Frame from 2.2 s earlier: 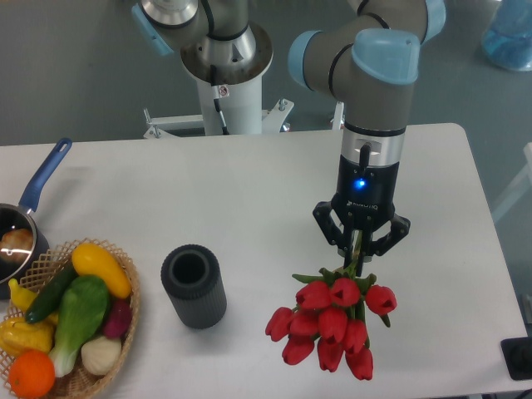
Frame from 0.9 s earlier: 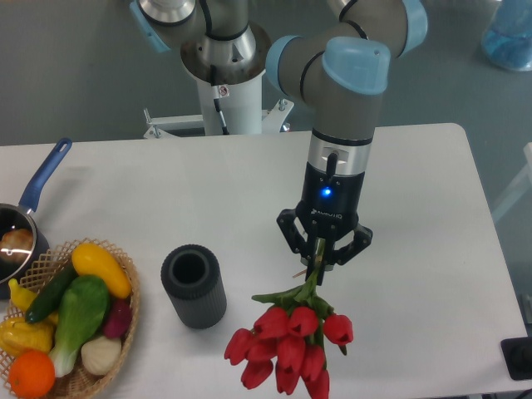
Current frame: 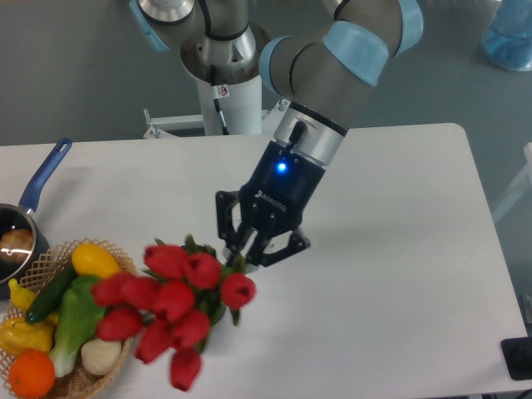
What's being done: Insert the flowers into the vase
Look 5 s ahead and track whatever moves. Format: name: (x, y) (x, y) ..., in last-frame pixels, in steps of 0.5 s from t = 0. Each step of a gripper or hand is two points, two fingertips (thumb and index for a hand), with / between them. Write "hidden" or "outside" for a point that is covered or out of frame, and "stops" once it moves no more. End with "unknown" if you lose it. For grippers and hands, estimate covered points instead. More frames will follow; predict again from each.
red tulip bouquet: (176, 301) (111, 263) (96, 245) (100, 233) (114, 236) (127, 248) (126, 253) (121, 258) (117, 258) (122, 252) (139, 244)
gripper: (229, 282)/(224, 278) (174, 269)/(170, 264) (153, 261)/(149, 256) (147, 251)/(144, 246) (161, 257)/(157, 252) (165, 266)/(161, 261) (166, 270)/(163, 265) (160, 270)/(157, 265) (154, 274)/(151, 268) (151, 272)/(148, 266) (161, 267)/(157, 261)

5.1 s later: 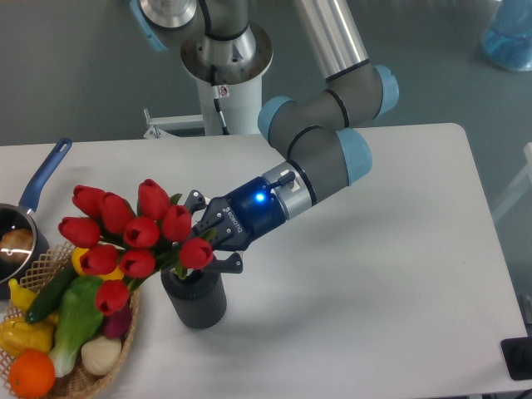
red tulip bouquet: (141, 243) (145, 242) (146, 244) (150, 247) (158, 242) (165, 234) (169, 234) (172, 236) (175, 239) (178, 242) (181, 245)
gripper: (162, 267)/(159, 261) (165, 267)/(162, 261) (165, 268)/(162, 263) (167, 272)/(165, 267) (172, 271)/(169, 266) (175, 266)/(172, 261) (179, 268)/(175, 262) (181, 267)/(177, 261) (182, 269)/(178, 263) (187, 271)/(183, 265) (190, 273)/(186, 267)

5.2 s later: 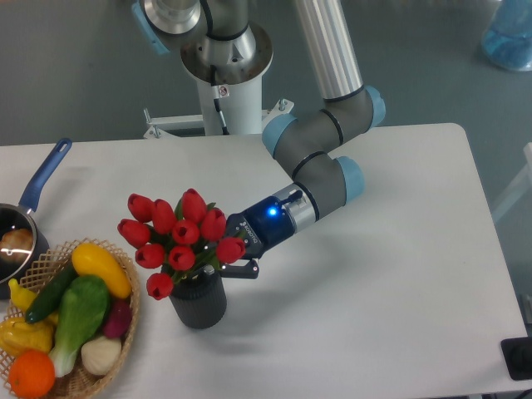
red tulip bouquet: (182, 246) (182, 246) (182, 246) (183, 244) (209, 237) (211, 235) (210, 237) (205, 236) (217, 239) (213, 236) (209, 232)

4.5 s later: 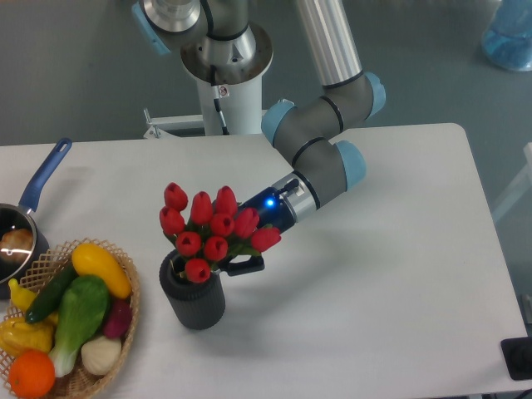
red tulip bouquet: (213, 236) (209, 232) (203, 228) (203, 225) (205, 227) (205, 230) (201, 231) (201, 232) (203, 235) (206, 237) (202, 246)
gripper: (197, 275)/(185, 257) (198, 278)/(184, 257) (197, 281)/(181, 255) (197, 282)/(179, 254) (206, 287)/(185, 255) (205, 288)/(182, 255) (206, 293)/(181, 257) (209, 293)/(181, 255) (211, 294)/(182, 255) (218, 296)/(187, 256) (219, 305)/(187, 262)

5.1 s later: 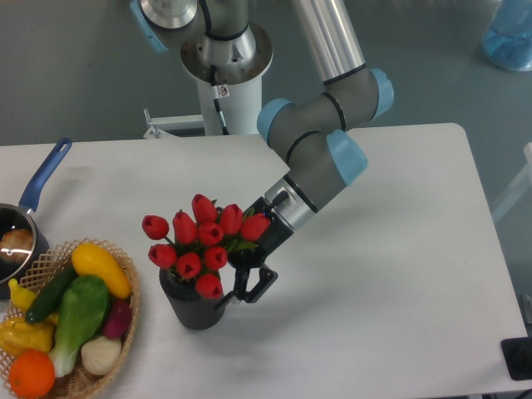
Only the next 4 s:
red tulip bouquet: (201, 249) (198, 254) (214, 250) (185, 273) (178, 268) (195, 263) (190, 264) (170, 244) (166, 241)
dark grey ribbed vase: (192, 288) (192, 288) (192, 288) (195, 288) (200, 292) (200, 292) (200, 292) (186, 273) (185, 270)
human hand: outside outside outside outside outside outside (184, 337)/(239, 308) (178, 312)/(220, 284) outside
gripper: (217, 306)/(185, 264) (212, 308)/(181, 265) (226, 303)/(193, 262) (229, 296)/(194, 257) (217, 297)/(183, 258) (260, 285)/(220, 250) (384, 232)/(331, 217) (493, 150)/(436, 147) outside/(498, 63)

